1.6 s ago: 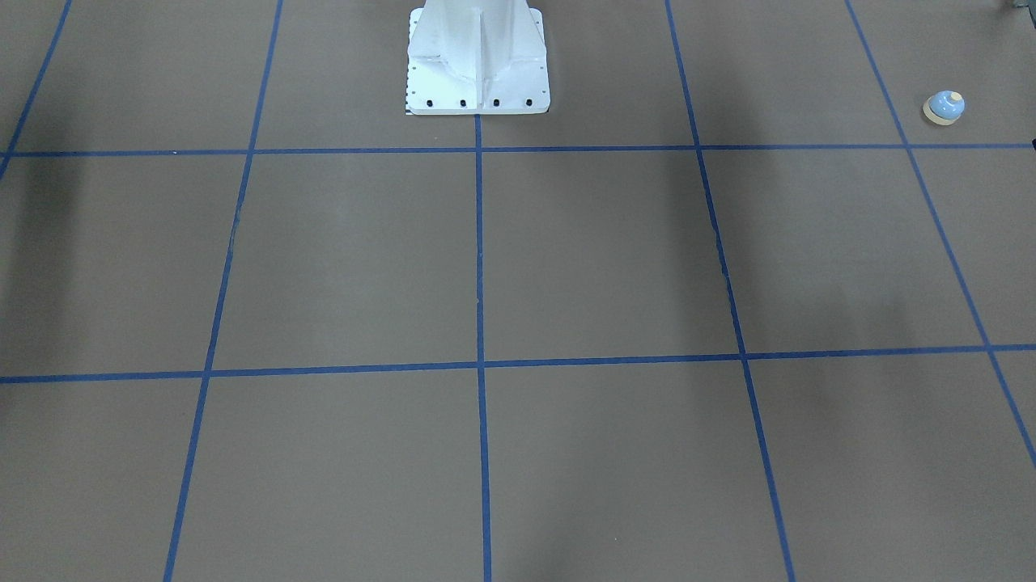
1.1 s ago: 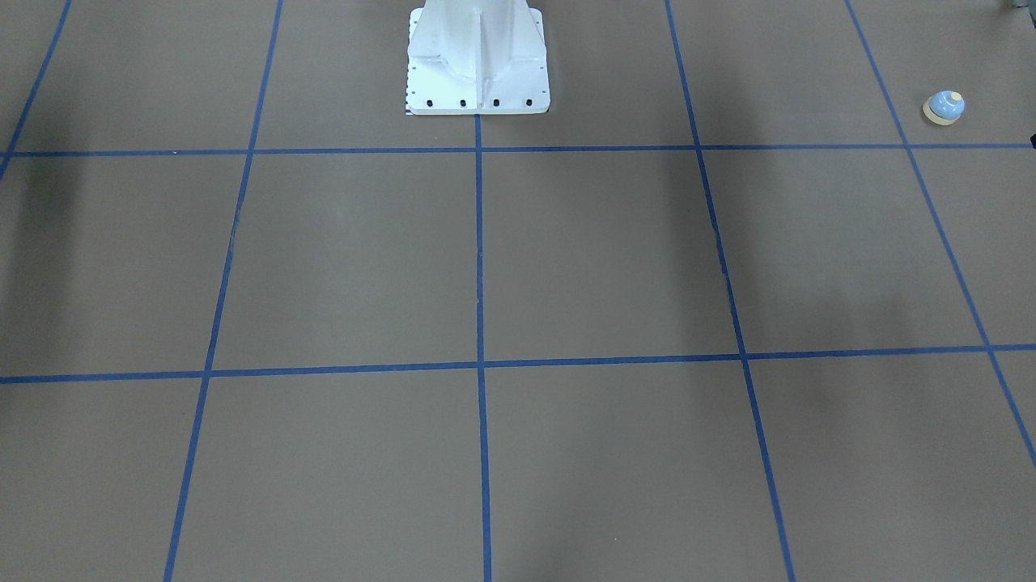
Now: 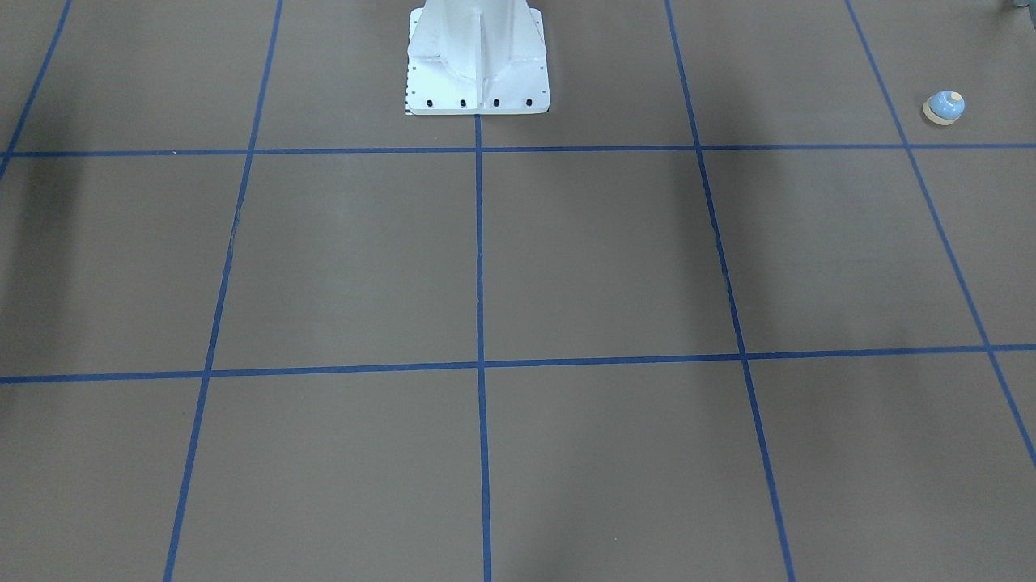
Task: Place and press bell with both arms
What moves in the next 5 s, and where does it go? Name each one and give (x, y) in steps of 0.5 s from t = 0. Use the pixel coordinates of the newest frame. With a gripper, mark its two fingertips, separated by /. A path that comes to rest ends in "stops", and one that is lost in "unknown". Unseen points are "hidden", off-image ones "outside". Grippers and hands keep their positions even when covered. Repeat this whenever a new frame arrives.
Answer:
robot's left gripper: outside outside/(989, 191) (993, 187)/(941, 172) (984, 141)/(937, 129) (971, 127)/(927, 115) (962, 118)/(919, 107) (961, 112)/(918, 102) (961, 110)/(918, 100) (961, 111)/(918, 100) (958, 113)/(917, 103) (949, 115)/(918, 107)

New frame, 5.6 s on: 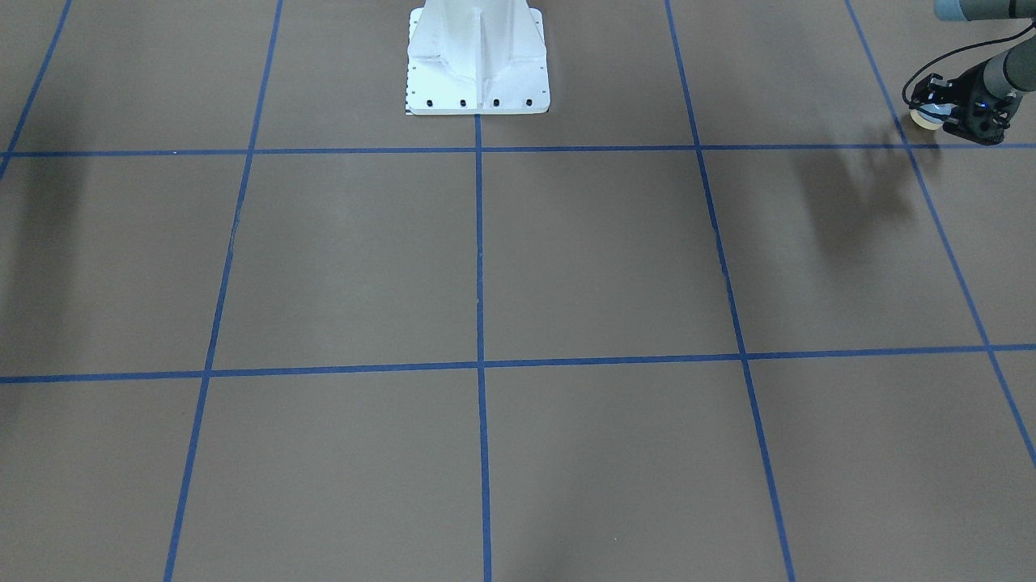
small blue bell: (929, 113) (887, 133) (837, 156) (732, 199) hidden hidden hidden hidden hidden hidden (479, 289)
robot's left gripper: (938, 119)/(907, 108) (906, 129)/(876, 117) (852, 159)/(818, 148) (759, 196)/(718, 189) (602, 238)/(558, 239) (517, 279)/(474, 283) (499, 279)/(459, 282) (497, 280)/(453, 282) (502, 286)/(445, 288) (556, 311)/(490, 313) (706, 337)/(636, 329)

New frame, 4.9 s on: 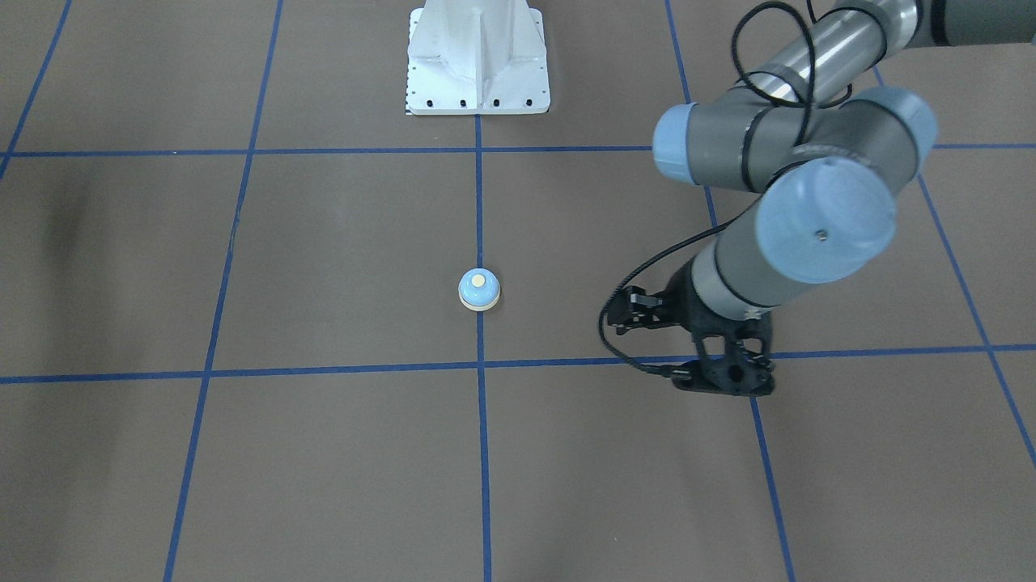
robot's left gripper: (684, 336)/(615, 329) (905, 316)/(833, 297) outside/(1012, 229) outside outside stops
robot's right gripper: outside (58, 261)/outside (234, 265)/(162, 286) (373, 240)/(303, 256) (452, 246)/(397, 256) (478, 277)/(474, 278) (486, 287)/(486, 287) (484, 286)/(484, 286) (486, 285)/(486, 285) (484, 297)/(467, 299) (411, 342)/(344, 351)

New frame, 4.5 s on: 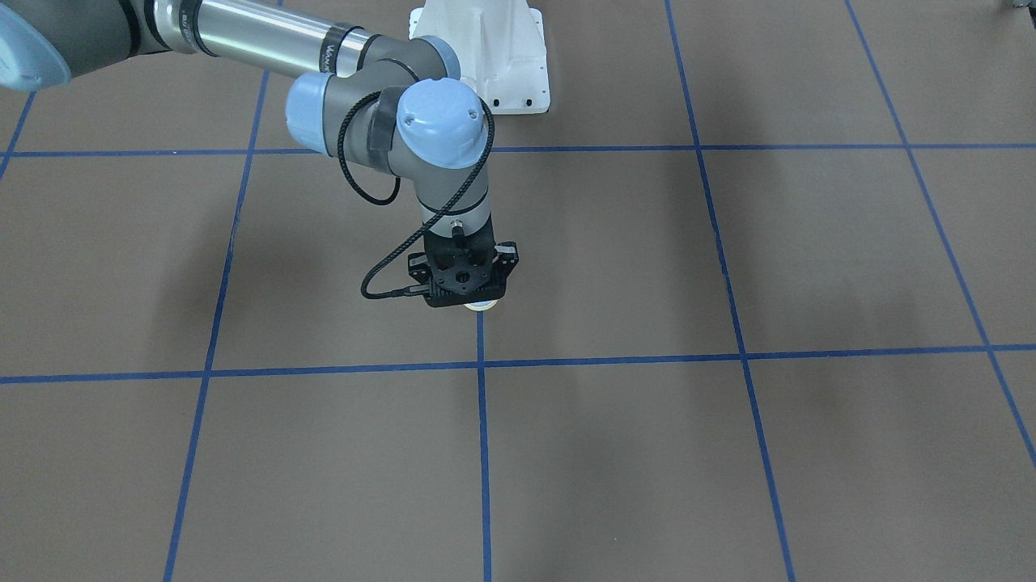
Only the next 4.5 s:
robot's right gripper: (481, 300)/(459, 303) (399, 347)/(327, 357) (161, 371)/(77, 393) outside outside outside outside outside stops

